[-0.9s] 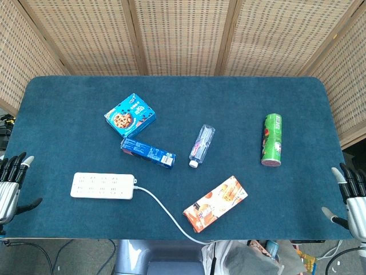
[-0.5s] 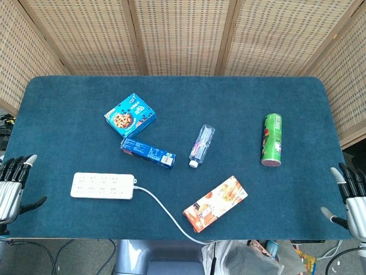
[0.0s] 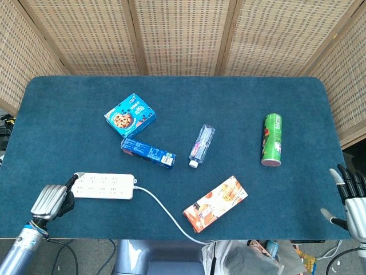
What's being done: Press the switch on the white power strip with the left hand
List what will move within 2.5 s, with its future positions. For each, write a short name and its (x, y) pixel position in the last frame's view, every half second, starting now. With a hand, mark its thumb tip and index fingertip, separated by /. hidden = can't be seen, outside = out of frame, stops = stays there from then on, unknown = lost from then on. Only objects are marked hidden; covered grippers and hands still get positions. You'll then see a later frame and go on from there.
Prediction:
left robot hand: (72, 194)/(83, 173) (92, 193)/(104, 180) (105, 194)/(116, 184) (112, 194)/(122, 185) (112, 194)/(124, 186) (89, 184)/(99, 165)

